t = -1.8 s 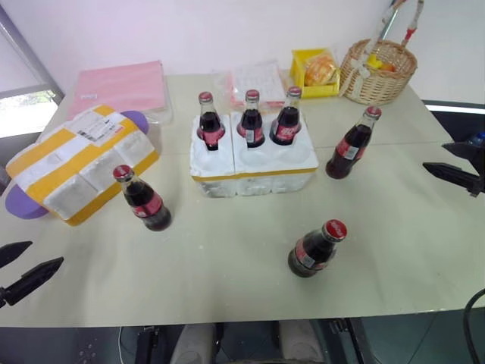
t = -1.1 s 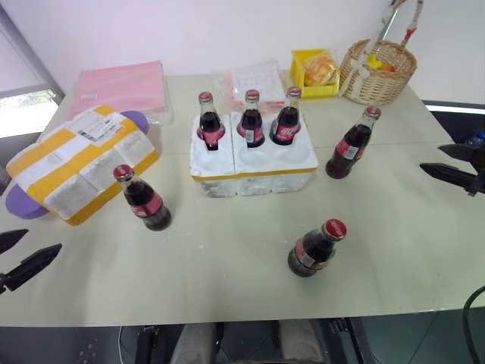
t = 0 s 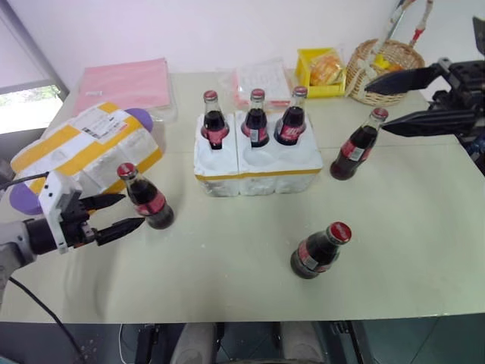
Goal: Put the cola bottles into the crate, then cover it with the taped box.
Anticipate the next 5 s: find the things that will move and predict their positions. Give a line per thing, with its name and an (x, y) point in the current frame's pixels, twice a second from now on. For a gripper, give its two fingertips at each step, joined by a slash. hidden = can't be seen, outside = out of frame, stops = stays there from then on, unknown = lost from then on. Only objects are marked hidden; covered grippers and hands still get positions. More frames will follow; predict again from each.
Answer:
glass cola bottle: (149, 199) (150, 199) (152, 198) (189, 140) (214, 133) (217, 147) stops
left gripper: (126, 196)/(145, 219) (143, 194)/(159, 213) (158, 190)/(174, 206) (196, 137)/(209, 156) (222, 133)/(231, 152) (217, 141)/(225, 165) (172, 156)/(167, 190) (195, 164)/(189, 199) (214, 170)/(207, 206) (217, 170)/(210, 208) (217, 170)/(211, 208)
right gripper: (364, 89)/(380, 127) (357, 98)/(375, 135) (352, 108)/(370, 145) (350, 113)/(367, 150) (355, 117)/(367, 155) (349, 124)/(357, 158) (380, 168)/(376, 201) (354, 202)/(357, 243) (332, 230)/(337, 276) (314, 232)/(318, 279) (296, 231)/(299, 271)

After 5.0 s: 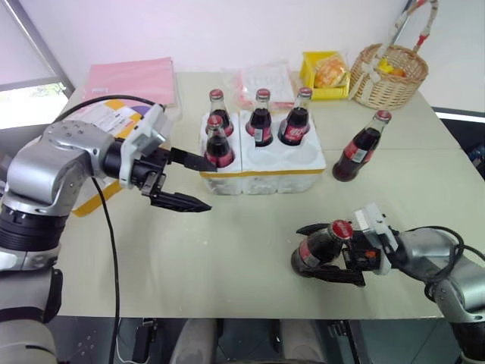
glass cola bottle: (218, 145) (217, 145) (215, 145) (209, 145) (205, 145) (208, 145) (208, 145) (210, 145) stops
glass cola bottle: (320, 249) (333, 173) (289, 124) (257, 117) (251, 128) (252, 139) (254, 143) (256, 143) stops
glass cola bottle: (359, 149) (358, 149) (357, 148) (352, 147) (347, 145) (350, 146) stops
white foam box with yellow tape: (89, 158) (87, 158) (85, 158) (81, 160) (77, 161) (79, 160) (80, 160) (81, 159) stops
left gripper: (217, 170)/(211, 208) (214, 162)/(210, 201) (206, 157)/(208, 196) (198, 155)/(203, 194) (195, 154)/(202, 192) (197, 151)/(205, 189) (202, 149)/(208, 186) (205, 146)/(211, 183) (208, 144)/(214, 182) (211, 144)/(216, 183) (214, 144)/(217, 184)
right gripper: (296, 231)/(299, 271) (304, 160)/(306, 194) (270, 115)/(264, 139) (246, 108)/(236, 127) (241, 121)/(232, 140) (241, 132)/(231, 155) (288, 139)/(275, 165) (353, 149)/(332, 169) (385, 148)/(359, 161) (365, 143)/(344, 155) (349, 139)/(332, 149)

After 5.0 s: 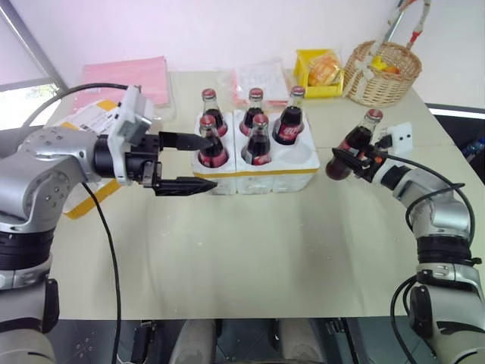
glass cola bottle: (352, 147) (361, 92) (330, 107) (296, 136) (294, 138) (292, 141) stops
white foam box with yellow tape: (83, 158) (79, 160) (78, 161) (78, 161) (78, 161) (78, 161) (83, 158) (81, 158) (78, 140) (74, 96) (69, 53)
left gripper: (214, 144)/(217, 184) (212, 145)/(216, 185) (207, 143)/(213, 183) (202, 141)/(210, 180) (120, 177)/(142, 212) (39, 213)/(74, 245) (3, 213)/(21, 239) (21, 190)/(27, 213) (30, 160)/(35, 178) (19, 116)/(23, 129) (8, 71)/(11, 81)
right gripper: (349, 139)/(332, 149) (349, 90)/(331, 103) (319, 108)/(303, 122) (285, 137)/(273, 154) (313, 125)/(306, 149) (341, 112)/(340, 145) (341, 114)/(346, 149) (345, 110)/(349, 146) (351, 110)/(353, 145) (358, 116)/(358, 149) (365, 122)/(362, 154)

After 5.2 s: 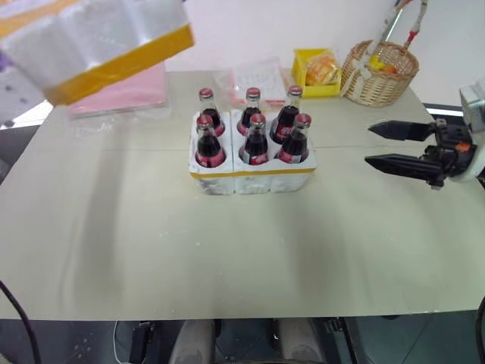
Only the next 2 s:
white foam box with yellow tape: (87, 27) (230, 52) (256, 102) (254, 120) (250, 122)
left gripper: (17, 50)/(20, 59) (138, 50)/(140, 60) (178, 89)/(180, 98) (175, 117)/(177, 132) (153, 138)/(154, 173)

